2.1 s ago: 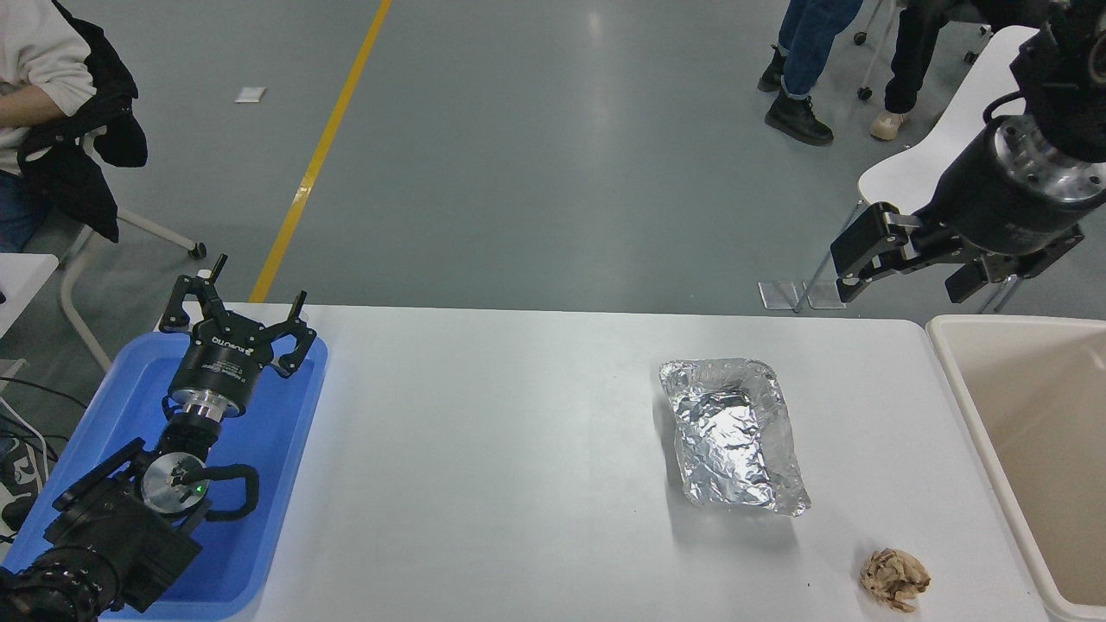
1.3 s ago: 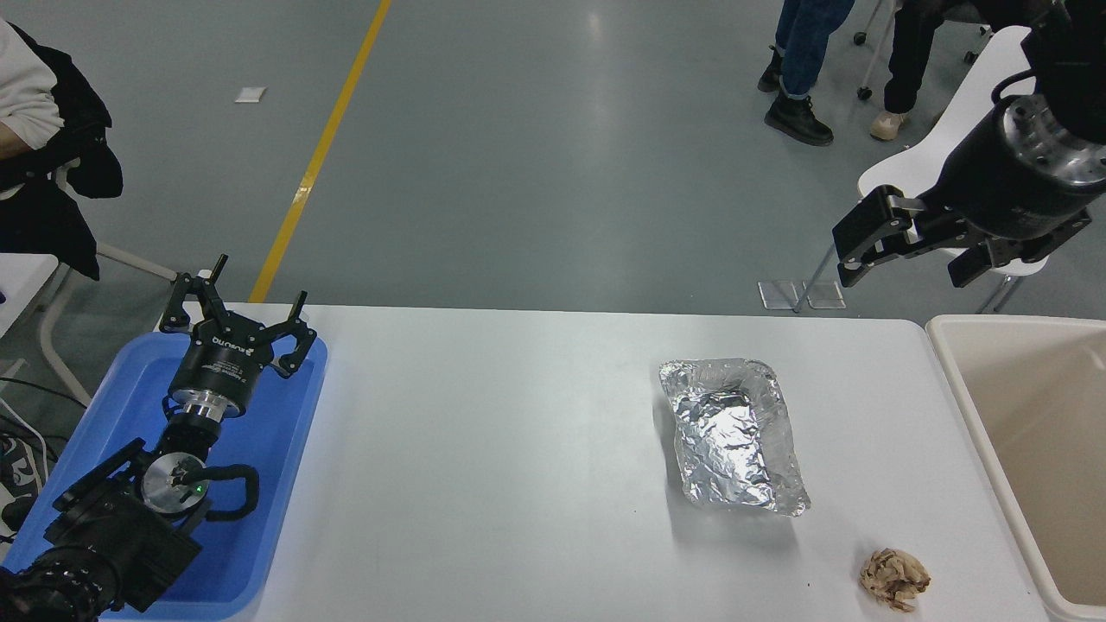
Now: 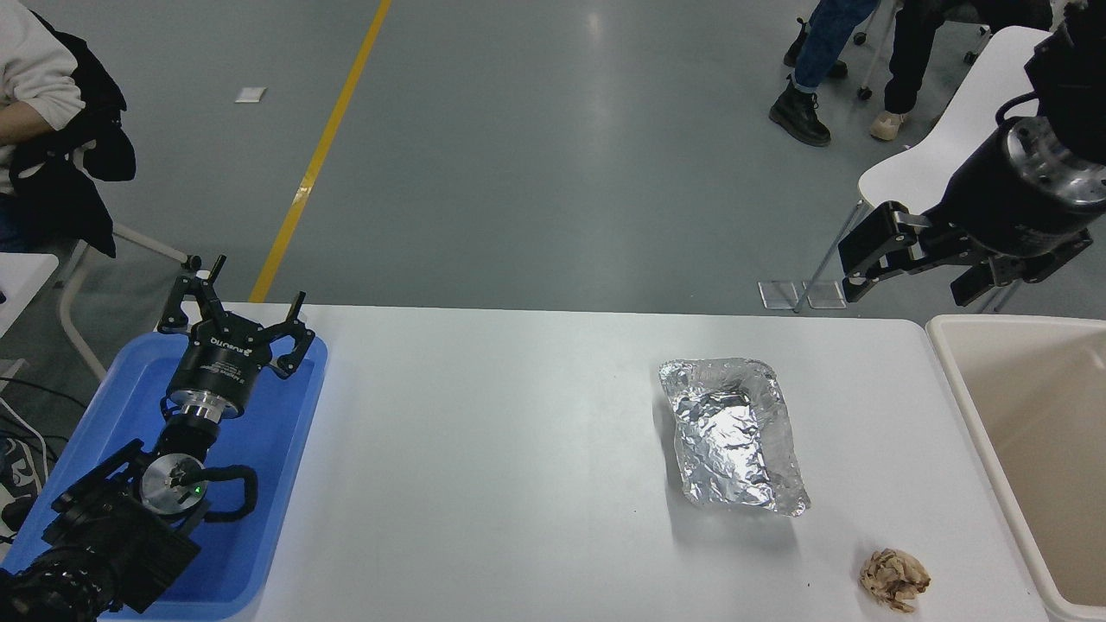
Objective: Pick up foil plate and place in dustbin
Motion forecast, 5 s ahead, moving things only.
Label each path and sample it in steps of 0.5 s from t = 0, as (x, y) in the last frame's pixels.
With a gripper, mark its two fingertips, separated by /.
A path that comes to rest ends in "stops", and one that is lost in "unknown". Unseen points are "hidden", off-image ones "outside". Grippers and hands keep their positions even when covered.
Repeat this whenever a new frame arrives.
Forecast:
silver foil tray: (733, 435) (733, 435) (733, 435) (733, 435) (733, 435) (733, 435) (732, 435) (734, 433) (761, 422) (790, 389) (827, 311)
robot's right gripper: (857, 288)/(958, 292) (838, 339)/(932, 345) (823, 377)/(905, 384) (802, 412)/(875, 417) (764, 434)/(831, 442) (760, 438)/(802, 446) (774, 443)/(778, 443) (772, 444)/(772, 444) (811, 430)/(811, 430) (840, 410)/(840, 410) (882, 308)/(882, 308)

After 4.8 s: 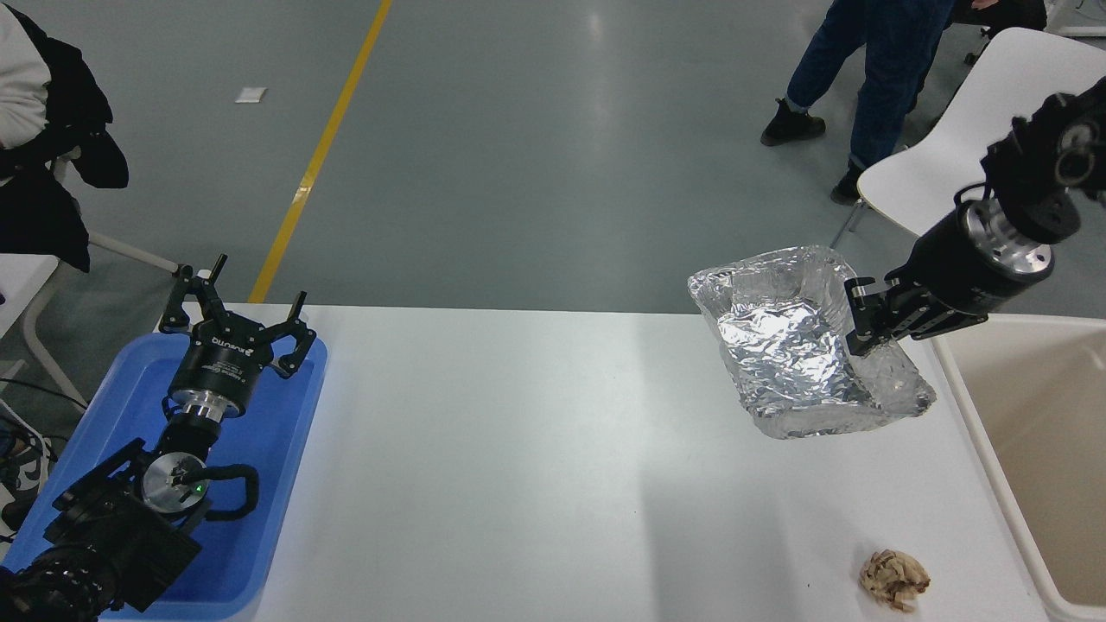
silver foil tray: (807, 342) (862, 258) (945, 245) hidden hidden hidden (1101, 451) (1093, 463) hidden hidden hidden
robot's right gripper: (859, 343)/(859, 343) (921, 256)/(921, 256) (974, 242)/(974, 242) outside outside outside outside outside outside outside (1087, 433)/outside

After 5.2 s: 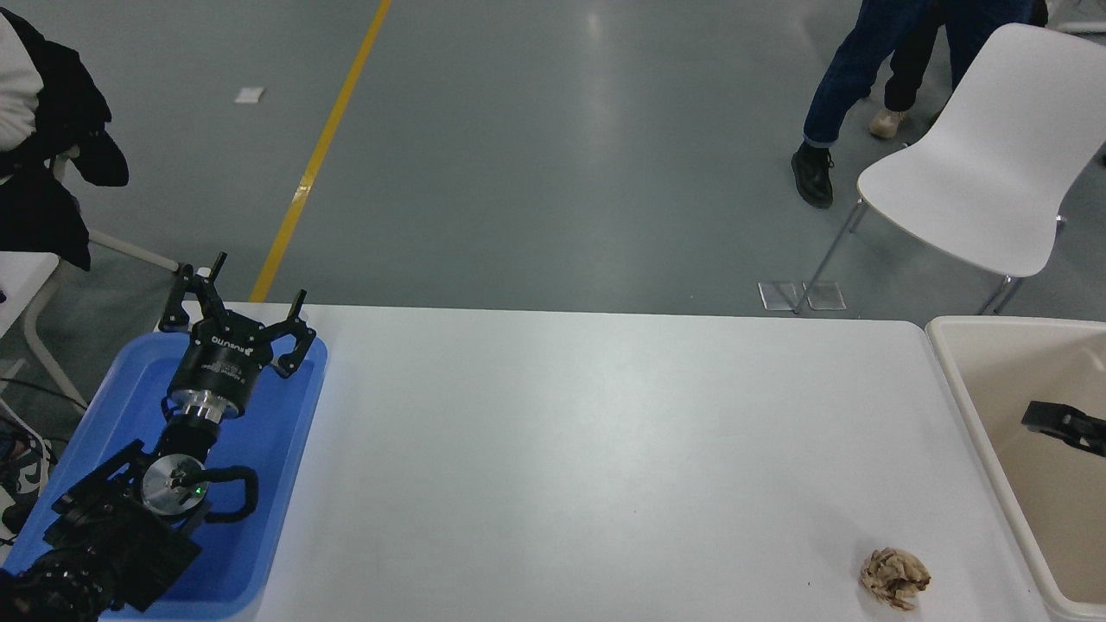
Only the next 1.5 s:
robot's right gripper: (1049, 424)/outside (994, 417)/(1095, 438) (950, 379)/(1055, 373) (937, 347)/(1044, 335)

